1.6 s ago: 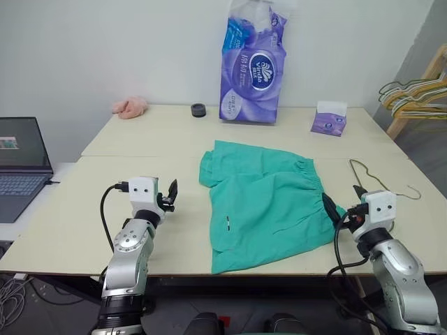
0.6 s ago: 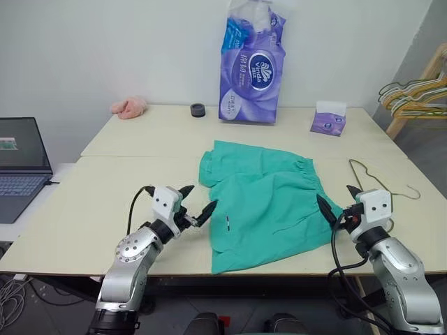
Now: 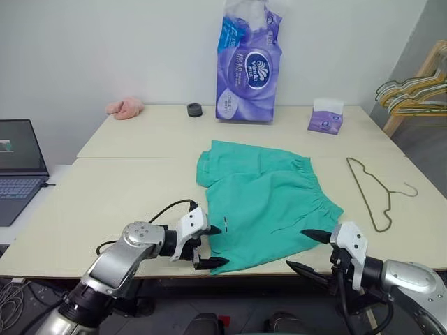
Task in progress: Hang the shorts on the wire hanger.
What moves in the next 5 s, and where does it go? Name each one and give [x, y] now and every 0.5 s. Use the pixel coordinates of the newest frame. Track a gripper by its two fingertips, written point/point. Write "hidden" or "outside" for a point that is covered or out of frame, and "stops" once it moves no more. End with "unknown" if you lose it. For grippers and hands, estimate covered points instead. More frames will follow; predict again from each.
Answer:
green shorts: [261, 204] [260, 200] [258, 196] [255, 193] [249, 191] [249, 191] [246, 137] [239, 92] [235, 191] [236, 217] [239, 221]
olive-green wire hanger: [377, 193] [376, 191] [374, 190] [371, 189] [367, 188] [368, 186] [363, 181] [355, 176] [359, 176] [367, 180] [367, 180]
left gripper: [222, 232]/[230, 260] [225, 226]/[231, 245] [229, 221]/[232, 229] [227, 214]/[229, 218] [217, 214]/[219, 217] [209, 196]/[212, 199] [200, 130]/[202, 134] [186, 99]/[187, 105] [178, 237]/[179, 244] [177, 275]/[178, 282] [187, 272]/[182, 288]
right gripper: [300, 232]/[286, 261] [314, 222]/[303, 252] [328, 213]/[321, 243] [323, 208]/[323, 231] [307, 207]/[311, 214] [304, 183]/[304, 186] [302, 119]/[301, 124] [300, 90]/[300, 95] [286, 204]/[290, 208] [296, 238]/[300, 242] [300, 239]/[310, 250]

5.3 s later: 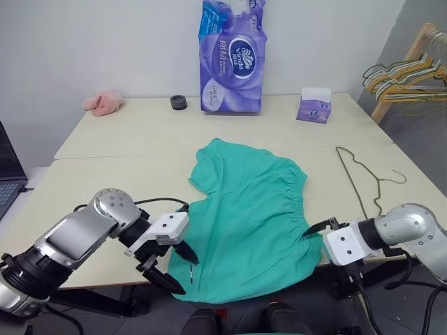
olive-green wire hanger: [367, 180] [367, 180] [362, 178] [359, 177] [362, 178] [312, 160] [260, 179] [243, 182] [242, 184] [253, 186] [265, 189]
left gripper: [198, 265]/[186, 294] [239, 202]/[243, 229] [261, 178]/[270, 205] [260, 176]/[270, 204] [248, 169]/[262, 195] [216, 145]/[231, 164] [203, 171]/[209, 192] [209, 197]/[211, 215] [211, 209]/[213, 214] [218, 208]/[220, 214] [226, 207]/[227, 214]
right gripper: [302, 235]/[323, 258] [360, 196]/[346, 206] [384, 189]/[361, 194] [378, 200]/[365, 203] [369, 208]/[364, 211] [338, 187]/[336, 192] [303, 181]/[303, 183] [287, 179]/[287, 182] [285, 181]/[286, 184] [301, 183]/[297, 197] [317, 186]/[309, 210]

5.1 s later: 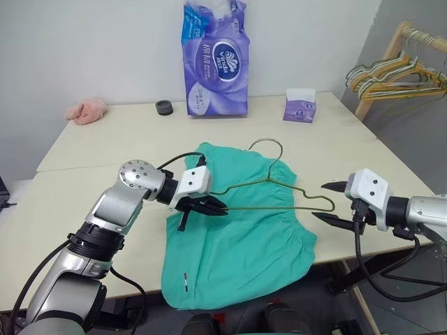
olive-green wire hanger: [267, 189] [270, 201] [267, 204] [270, 199] [294, 194] [334, 211] [341, 213] [331, 207] [319, 205] [311, 200] [297, 195]
left gripper: [227, 207]/[228, 214] [229, 211]/[229, 217] [229, 212]/[229, 218] [235, 203]/[234, 215] [223, 166]/[228, 182] [217, 181]/[223, 195] [219, 179]/[224, 194] [213, 173]/[219, 187] [212, 170]/[218, 185] [212, 169]/[218, 183] [212, 164]/[218, 182]
right gripper: [321, 186]/[312, 213] [304, 205]/[301, 232] [298, 220]/[297, 225] [299, 222]/[298, 225] [322, 224]/[321, 228] [347, 257]/[346, 260] [350, 259]/[349, 261] [338, 252]/[338, 254] [330, 247]/[329, 250] [325, 239]/[324, 241] [315, 230]/[314, 233]

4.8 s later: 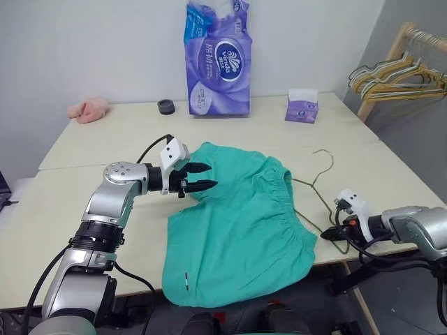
green shorts: [236, 225] [231, 228] [227, 230] [224, 233] [224, 236] [223, 237] [223, 238] [221, 235] [226, 234] [230, 233] [235, 232]
olive-green wire hanger: [305, 197] [284, 193] [263, 189] [251, 191] [246, 196] [242, 198] [244, 205] [246, 188] [240, 190] [235, 192] [233, 196]
left gripper: [212, 167]/[219, 183] [211, 159]/[216, 181] [211, 151]/[213, 178] [212, 160]/[213, 188] [212, 176]/[216, 198] [216, 197]/[219, 202] [217, 203]/[219, 207] [220, 191]/[222, 195] [214, 192]/[216, 197] [209, 194]/[211, 198] [205, 196]/[207, 200]
right gripper: [321, 234]/[320, 237] [307, 224]/[306, 228] [293, 215]/[292, 219] [285, 212]/[284, 215] [282, 213]/[282, 217] [281, 212]/[280, 216] [321, 193]/[318, 220] [309, 222]/[290, 242] [304, 222]/[294, 234] [299, 221]/[297, 226] [304, 224]/[303, 227]

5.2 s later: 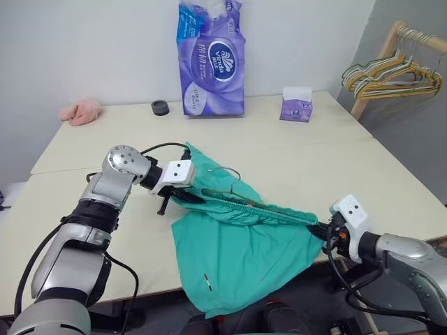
green shorts: [237, 232] [244, 228] [249, 232] [250, 232] [250, 233] [250, 233] [248, 234] [247, 237] [246, 236] [254, 230] [255, 228]
olive-green wire hanger: [233, 198] [247, 198] [250, 200] [251, 203] [252, 204] [250, 204] [247, 207] [247, 210] [245, 211] [246, 207] [250, 203]
left gripper: [204, 198]/[206, 202] [218, 198]/[220, 202] [221, 201]/[223, 205] [223, 203]/[225, 207] [223, 204]/[225, 208] [221, 204]/[223, 208] [219, 208]/[221, 212] [219, 210]/[221, 214] [217, 210]/[219, 214] [217, 207]/[218, 211] [222, 201]/[224, 205]
right gripper: [307, 225]/[307, 228] [288, 207]/[288, 211] [306, 201]/[299, 219] [312, 210]/[299, 238] [299, 210]/[285, 231] [291, 216]/[282, 229] [287, 225]/[283, 232] [302, 217]/[292, 232] [314, 230]/[305, 244] [318, 221]/[318, 224] [302, 207]/[298, 216]

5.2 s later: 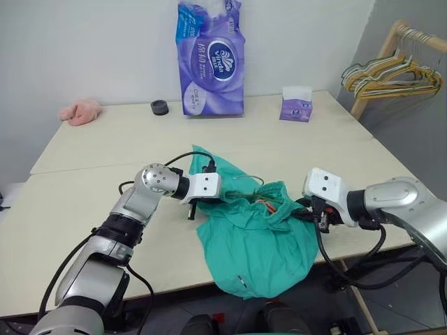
olive-green wire hanger: [252, 201] [255, 203] [256, 203] [255, 201] [255, 199] [261, 196] [265, 195] [269, 198] [273, 201] [277, 203] [280, 203]
left gripper: [225, 199]/[227, 202] [227, 201]/[229, 205] [227, 202]/[229, 207] [226, 200]/[229, 206] [223, 186]/[228, 201] [208, 178]/[212, 197] [204, 182]/[212, 196] [206, 178]/[204, 186] stops
right gripper: [295, 202]/[290, 213] [301, 207]/[291, 229] [298, 213]/[288, 230] [288, 219]/[286, 222] [287, 217]/[286, 220] [292, 216]/[292, 219] [296, 219]/[295, 221] [301, 223]/[301, 226] [306, 227]/[305, 230] [309, 230]/[309, 233] [312, 232]/[311, 235]

